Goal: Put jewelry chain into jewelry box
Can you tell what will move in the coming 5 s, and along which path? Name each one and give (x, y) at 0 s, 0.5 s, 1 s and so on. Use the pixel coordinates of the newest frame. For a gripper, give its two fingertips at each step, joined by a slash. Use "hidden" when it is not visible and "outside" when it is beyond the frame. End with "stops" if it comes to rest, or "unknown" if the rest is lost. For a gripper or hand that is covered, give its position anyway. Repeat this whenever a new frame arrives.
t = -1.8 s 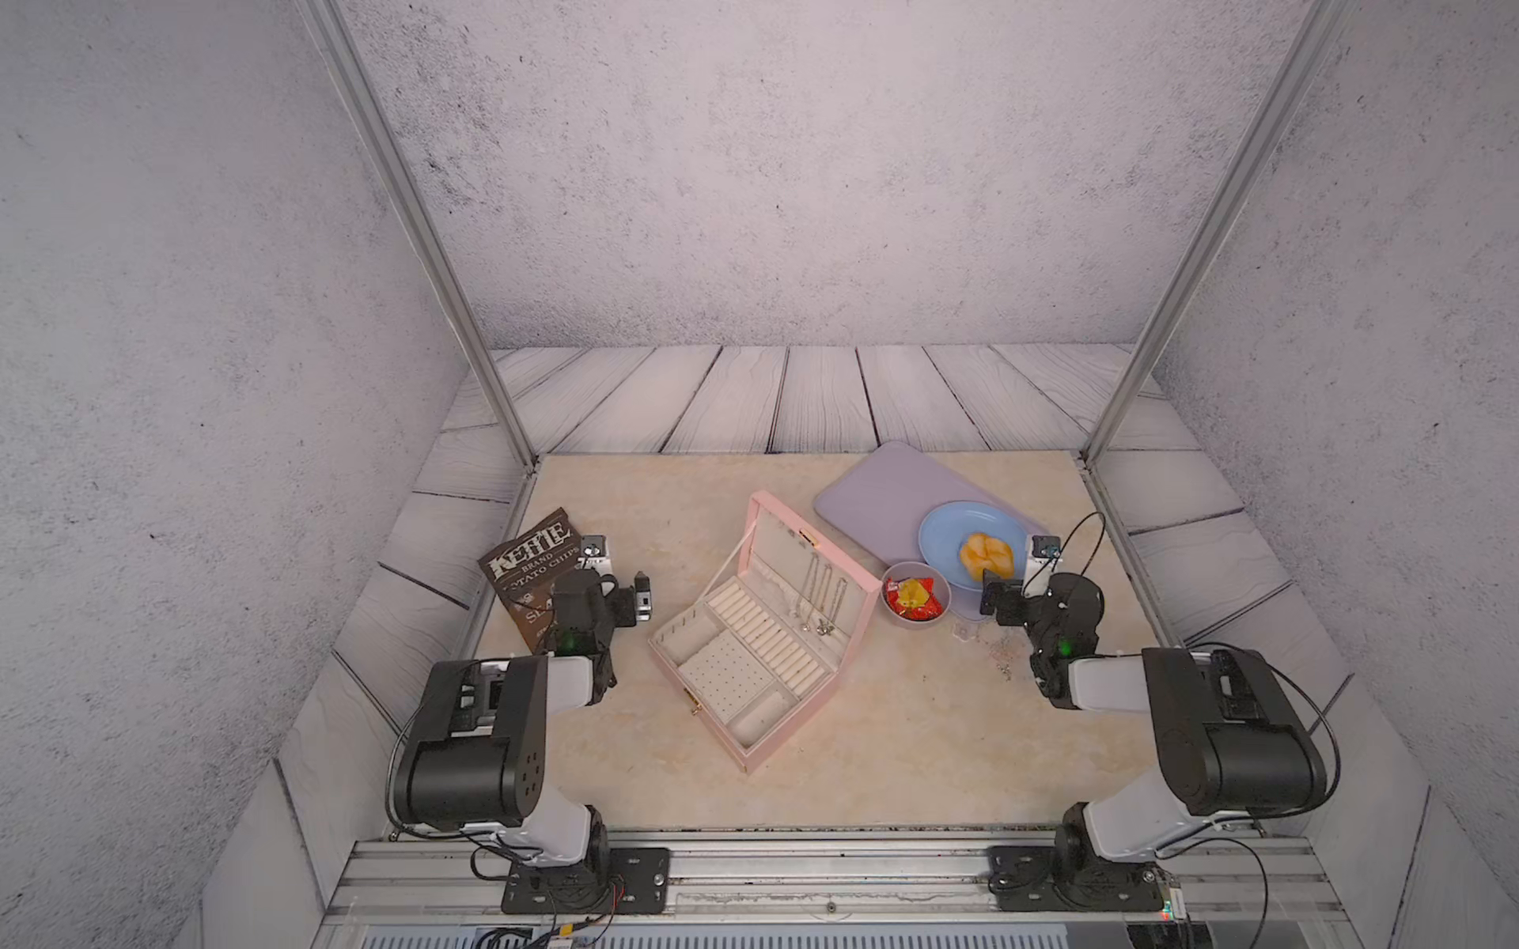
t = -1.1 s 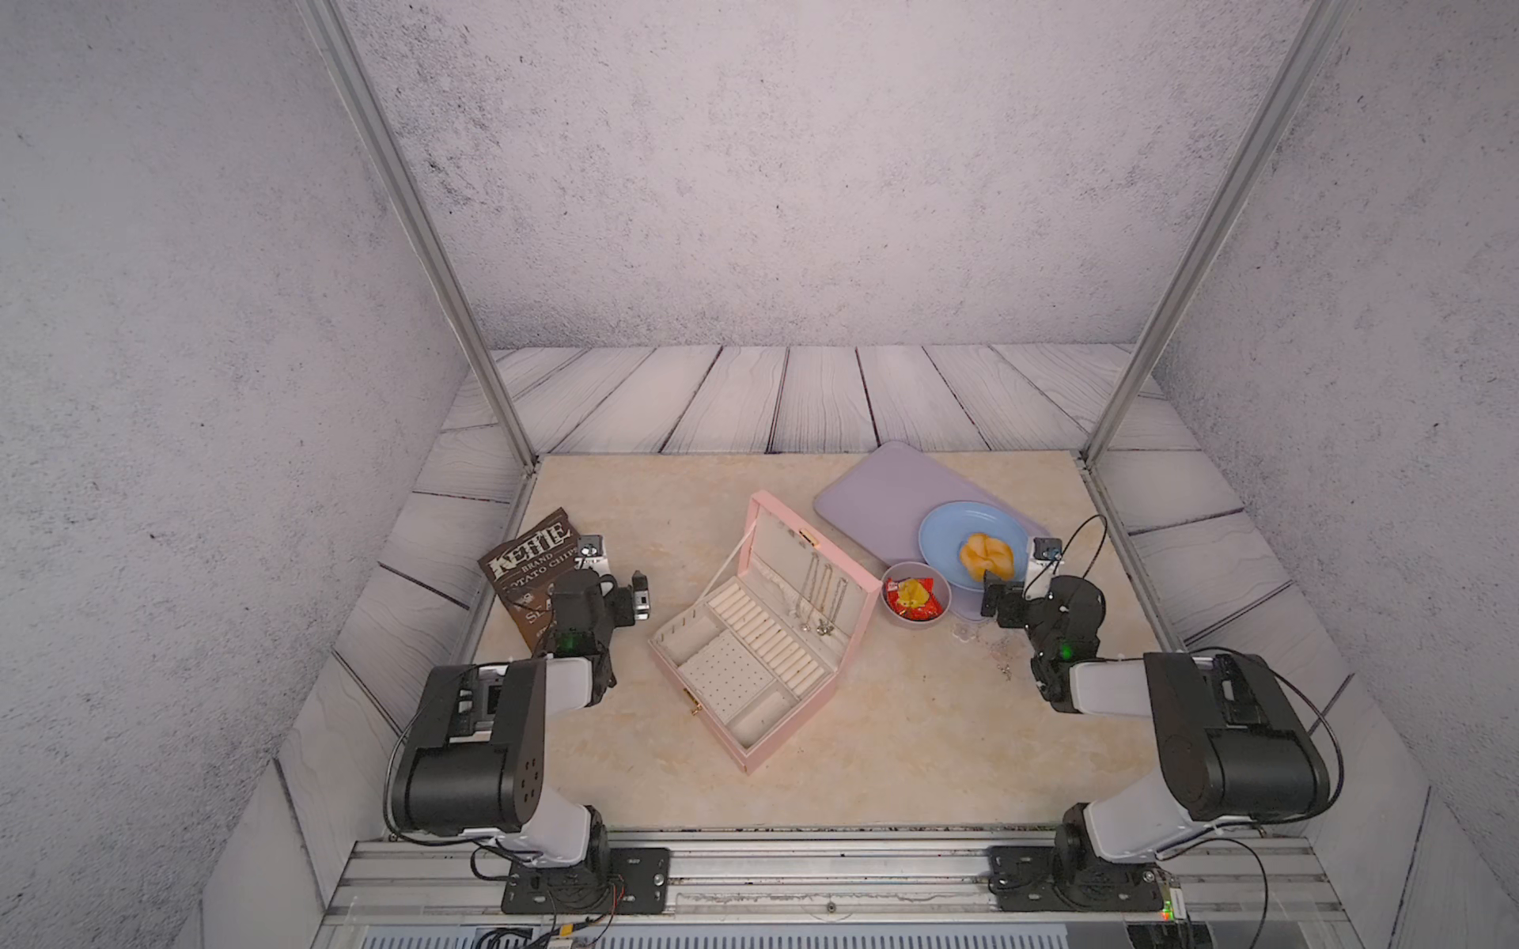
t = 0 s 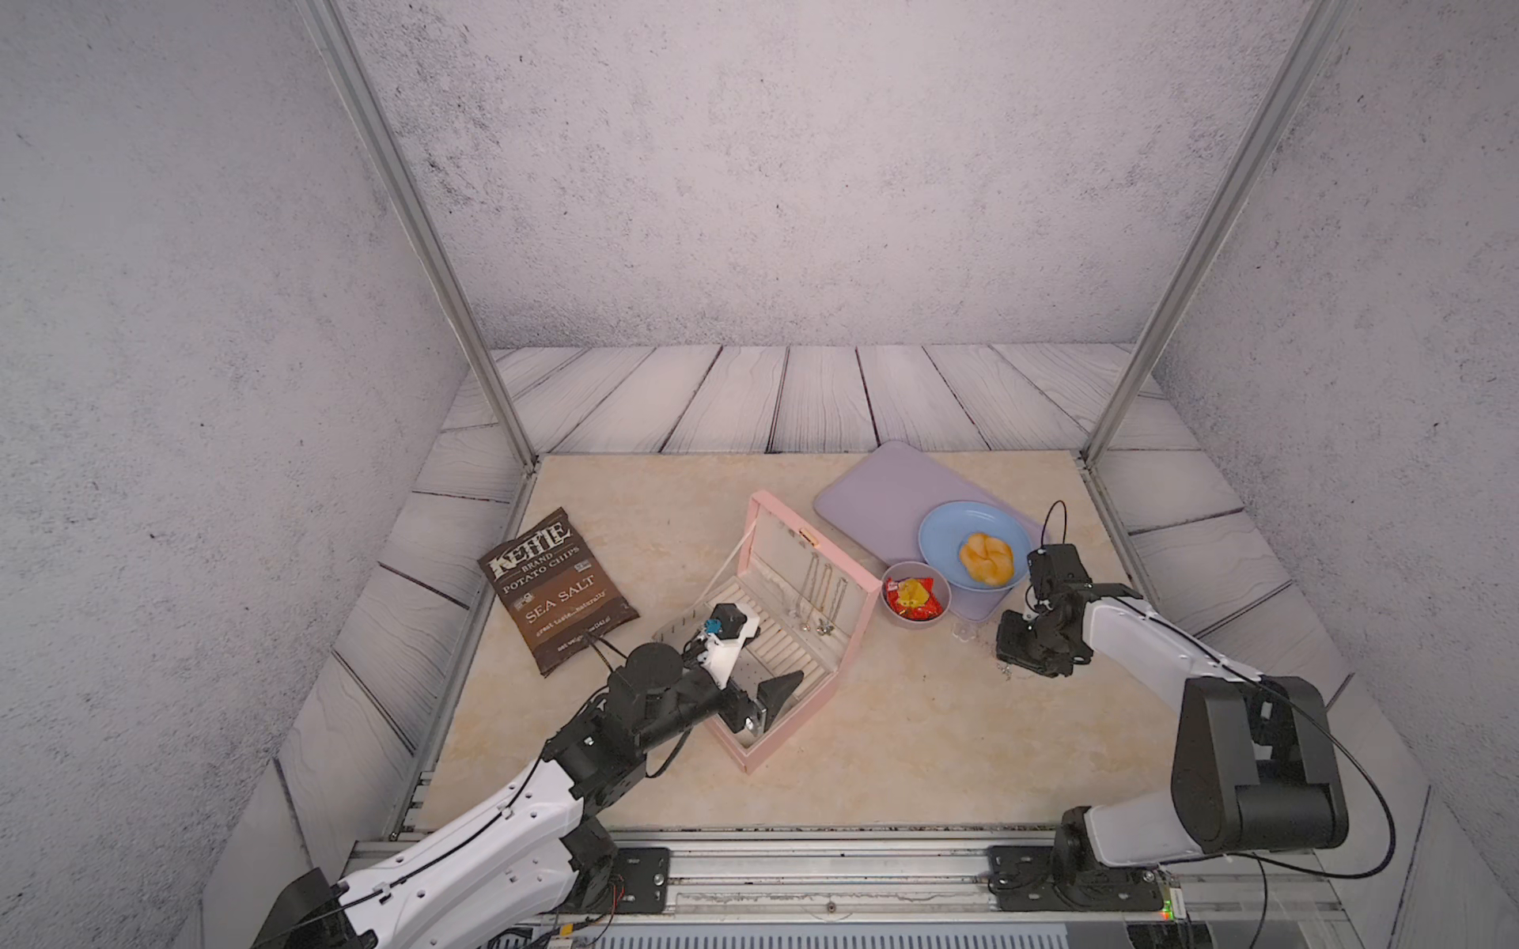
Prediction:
thin chain necklace: (997, 645) (997, 645) (997, 645) (973, 654) (954, 655) (942, 643) (930, 631) (930, 604) stops
robot's left gripper: (758, 631)/(800, 673) (761, 637)/(803, 679) (759, 635)/(802, 677) (754, 634)/(797, 677) (770, 638)/(808, 685) (818, 638)/(848, 697) (858, 625)/(889, 691) (896, 629)/(919, 691) (906, 623)/(928, 675) (921, 612)/(939, 654) (909, 604)/(932, 645)
robot's right gripper: (999, 656)/(1023, 664) (995, 667)/(1016, 673) (989, 667)/(1002, 670) (972, 677)/(973, 678) (958, 643)/(958, 643) (946, 602)/(947, 602) (950, 566)/(950, 566) stops

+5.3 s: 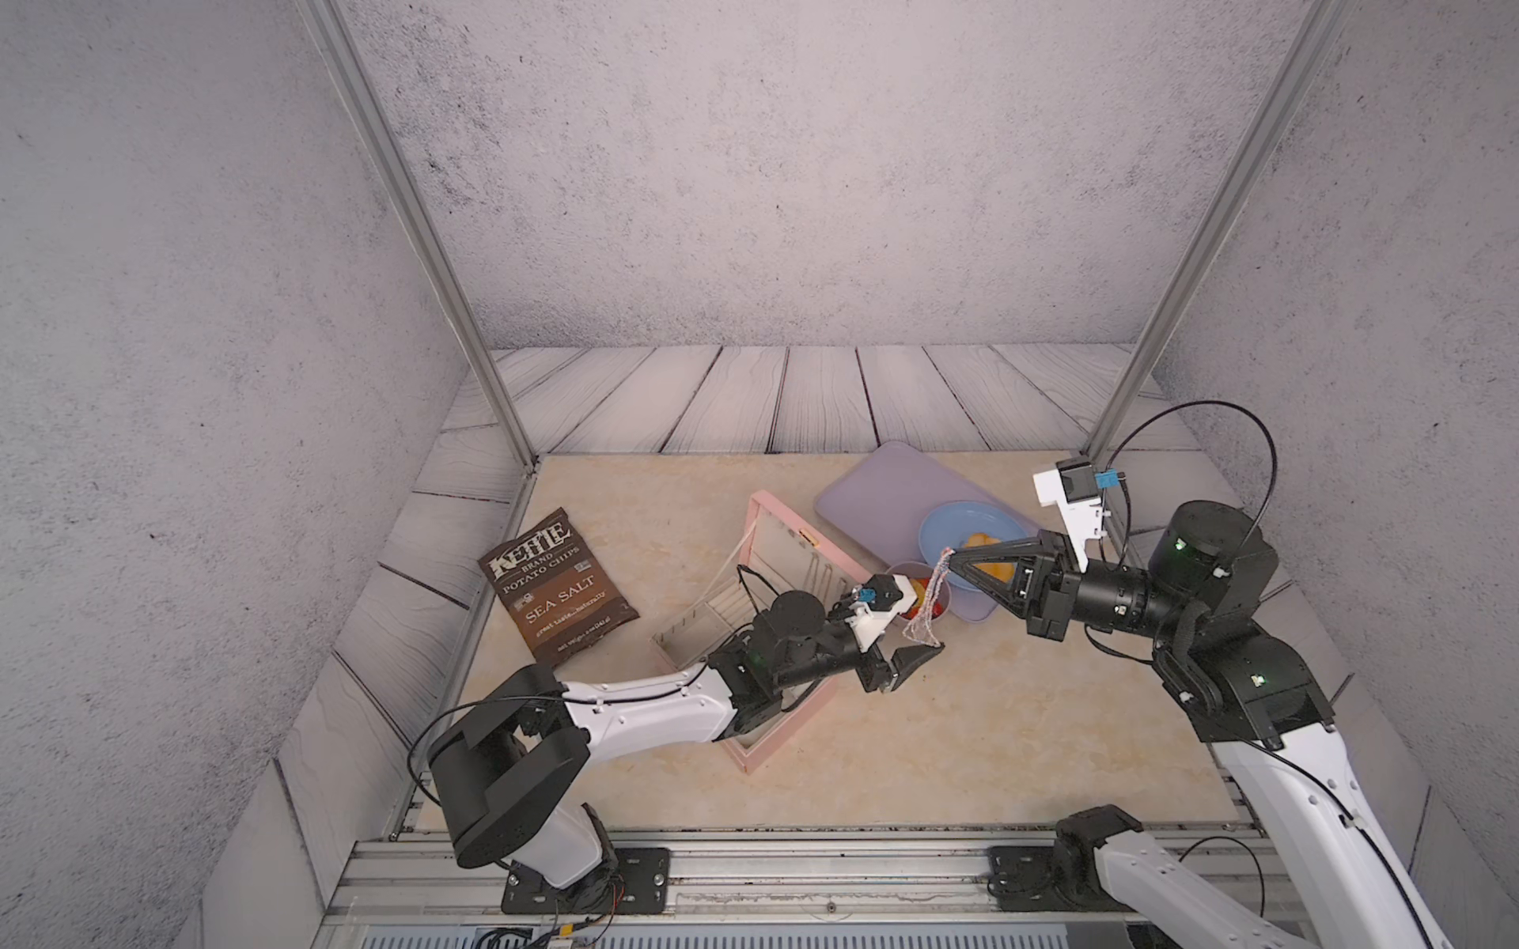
thin chain necklace: (930, 605) (928, 607) (930, 593) (930, 600) (930, 600) (932, 596) (912, 613) (886, 666) (863, 695) (849, 704) (847, 698)
robot's left gripper: (916, 600)/(942, 645) (917, 649)/(924, 663) (899, 626)/(922, 673) (915, 621)/(927, 644) (918, 634)/(921, 639) (916, 635)/(917, 638) (871, 648)/(872, 651) (826, 687)/(827, 689) (816, 712)/(817, 714) (820, 689)/(821, 691) (841, 656)/(842, 658)
robot's right gripper: (950, 560)/(951, 559) (950, 558)/(950, 558) (951, 555)/(951, 555) (953, 554)/(953, 554) (954, 554)/(954, 554) (954, 555)/(954, 554) (951, 569)/(952, 569) (918, 633)/(919, 632) (893, 673)/(922, 672) (875, 713)/(892, 674) (840, 722)/(853, 674)

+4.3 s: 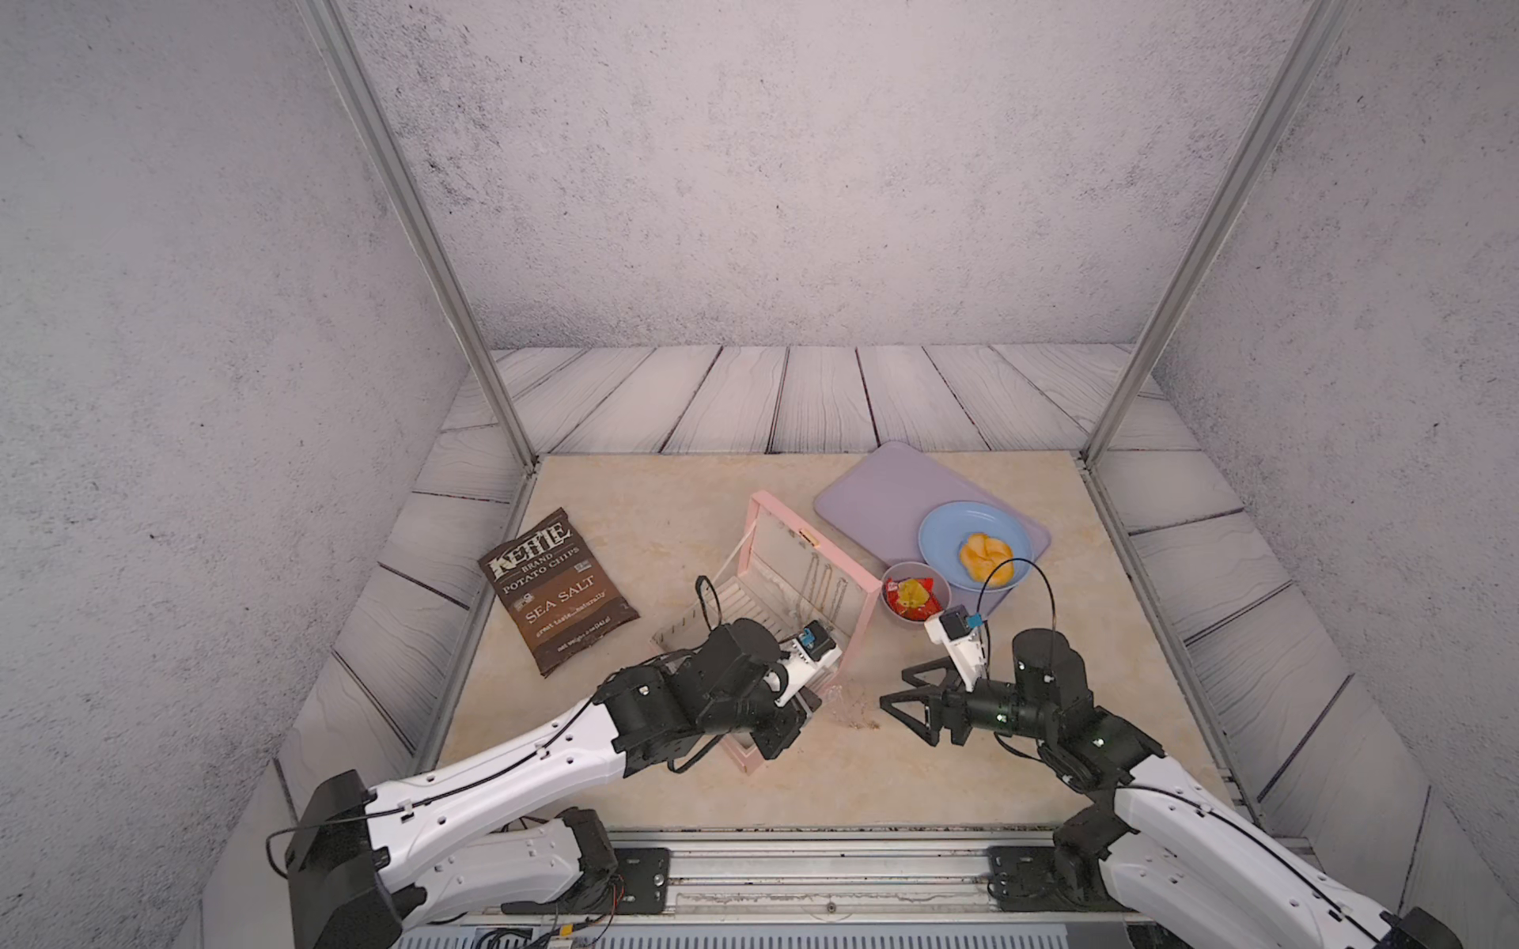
thin chain necklace: (850, 707) (848, 700) (846, 693) (843, 688) (845, 681) (838, 664) (866, 649) (893, 641) (908, 647) (908, 664) (911, 679)
robot's left gripper: (815, 702)/(817, 704) (835, 668)/(836, 670) (845, 649)/(846, 651) (847, 645)/(848, 647) (840, 638)/(842, 640) (789, 666)/(790, 668) (810, 695)/(812, 697) (797, 675)/(830, 711) (668, 592)/(721, 599) (652, 613)/(700, 618) (668, 624)/(683, 625)
robot's right gripper: (882, 701)/(903, 676) (855, 713)/(870, 668) (839, 718)/(853, 679) (835, 724)/(846, 681) (836, 694)/(836, 693) (885, 639)/(886, 638) (902, 615)/(903, 614) (907, 618)/(908, 617) (917, 626)/(918, 624) (900, 643)/(901, 642) (909, 652)/(910, 650)

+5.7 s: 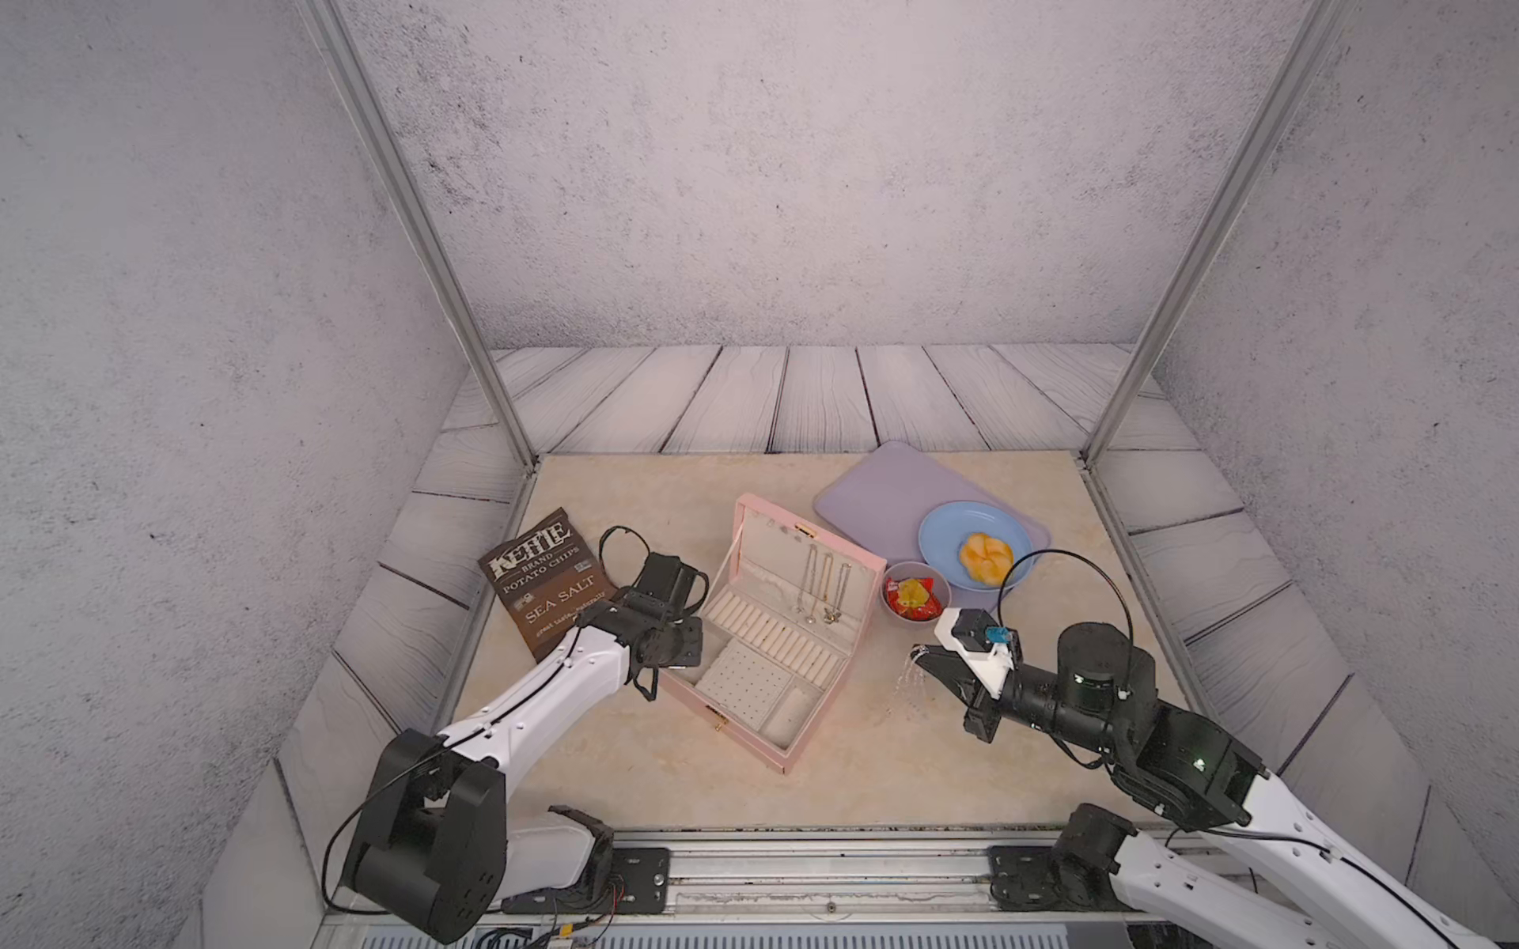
thin chain necklace: (911, 679) (907, 684) (897, 692) (885, 685) (865, 660) (857, 649) (861, 648) (864, 650) (863, 652) (857, 649) (848, 639)
robot's left gripper: (673, 646)/(686, 646) (679, 645)/(689, 646) (713, 671)/(719, 671) (727, 585)/(761, 601) (768, 536)/(791, 563) (770, 521)/(790, 546) (774, 509)/(794, 534) (785, 511)/(800, 538) (788, 521)/(793, 538) (783, 523)/(790, 539) (758, 512)/(789, 552)
robot's right gripper: (912, 656)/(913, 655) (913, 661)/(914, 659) (916, 661)/(916, 659) (897, 644)/(898, 643) (872, 616)/(872, 614) (870, 617)/(871, 615) (870, 618)/(870, 616) (868, 619)/(869, 618) (867, 622)/(867, 620) (865, 622)/(866, 620) (854, 596)/(855, 595)

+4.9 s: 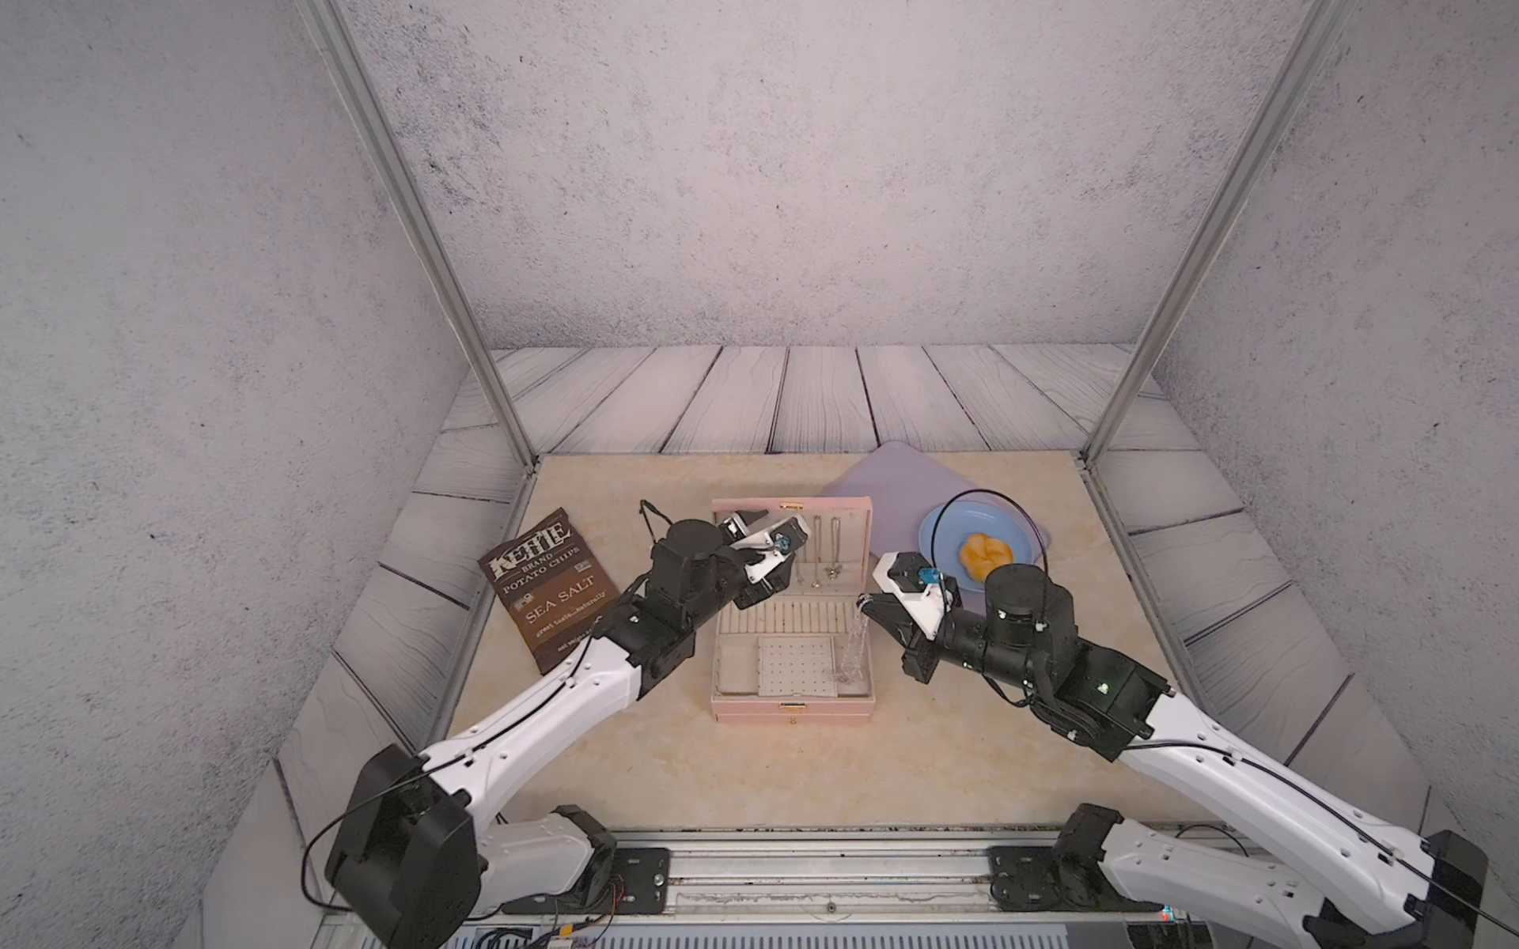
thin chain necklace: (850, 643) (841, 623) (838, 614) (838, 614) (834, 613) (809, 594) (788, 568) stops
robot's left gripper: (765, 514)/(791, 554) (774, 546)/(806, 586) (805, 564)/(828, 595) (820, 569)/(833, 586) (825, 586)/(830, 592) (785, 573)/(787, 575) (763, 552)/(766, 552) (769, 544)/(771, 544) (776, 546)/(778, 546) (774, 554)/(776, 554) (765, 553)/(777, 554)
robot's right gripper: (858, 605)/(859, 603) (835, 576)/(836, 575) (829, 581)/(829, 579) (830, 581)/(831, 579) (831, 580)/(831, 579) (814, 579)/(815, 578) (797, 540)/(799, 539) (786, 528)/(787, 528) (786, 534)/(787, 534) (788, 541)/(789, 541) (785, 550)/(804, 547)

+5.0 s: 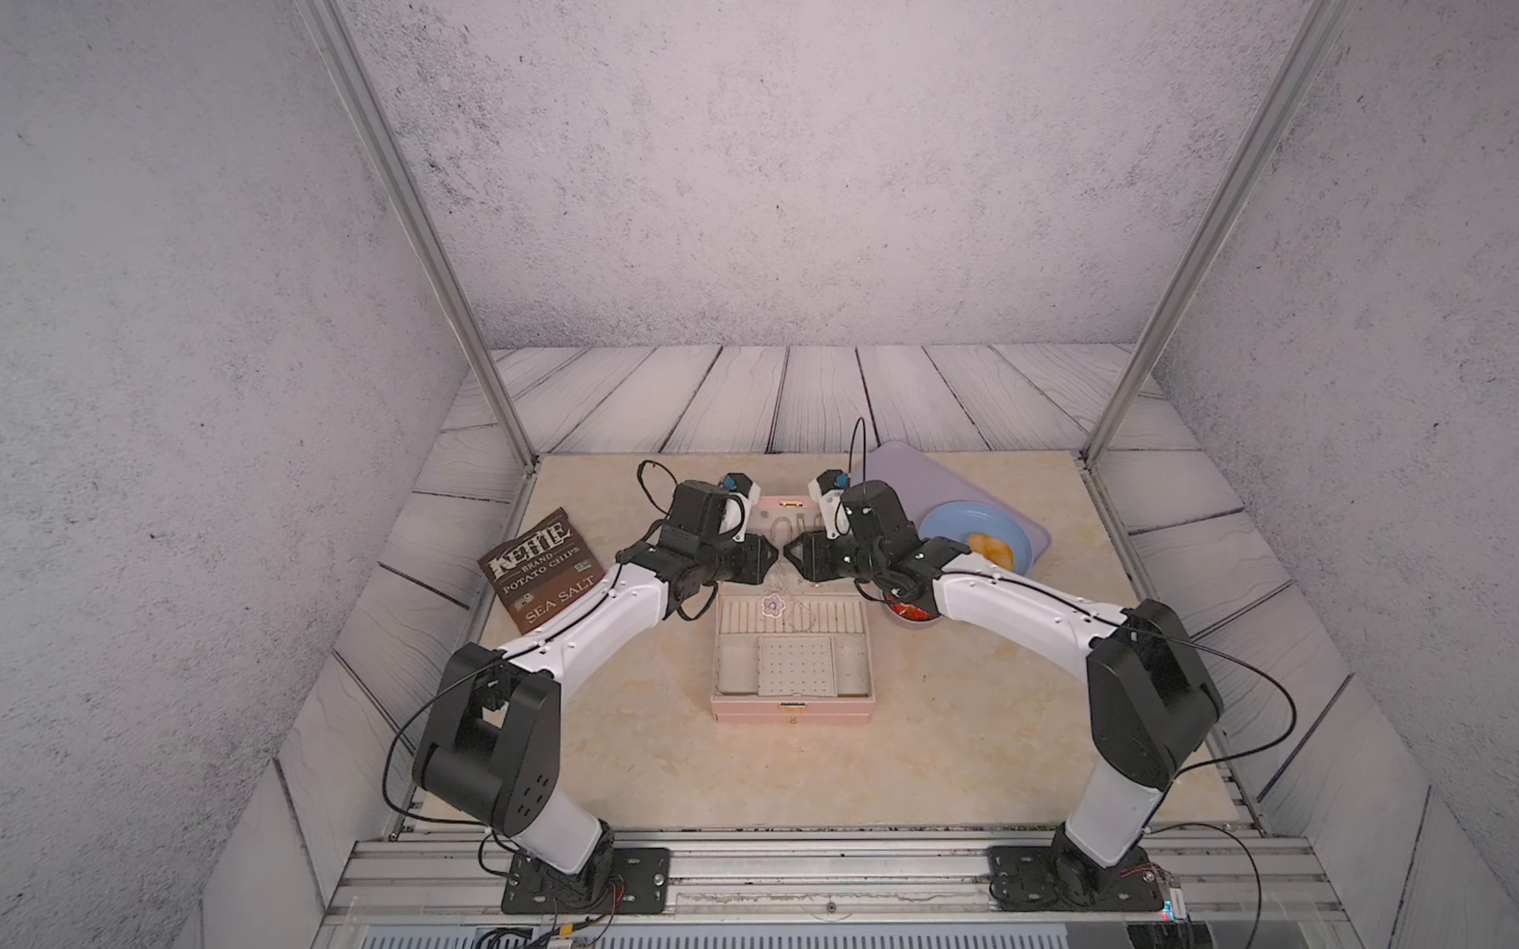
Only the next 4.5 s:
thin chain necklace: (776, 567) (778, 567) (778, 567) (778, 567) (778, 568) (782, 575) (802, 593) stops
pink jewelry box: (793, 610) (793, 610) (793, 610) (793, 610) (793, 610) (797, 617) (819, 639) stops
robot's left gripper: (765, 553)/(777, 554) (740, 565)/(769, 570) (729, 583)/(759, 591) (729, 578)/(759, 588) (729, 578)/(759, 587) (731, 579)/(760, 588) (749, 578)/(775, 597) (763, 594)/(790, 624) (771, 576)/(789, 609) (775, 588)/(786, 618)
robot's right gripper: (785, 550)/(804, 547) (812, 549)/(851, 525) (779, 542)/(793, 490) (776, 531)/(777, 495) (774, 528)/(775, 499) (775, 522)/(775, 508) (794, 540)/(792, 527) (814, 564)/(812, 528) (841, 558)/(865, 505) (859, 606)/(891, 565)

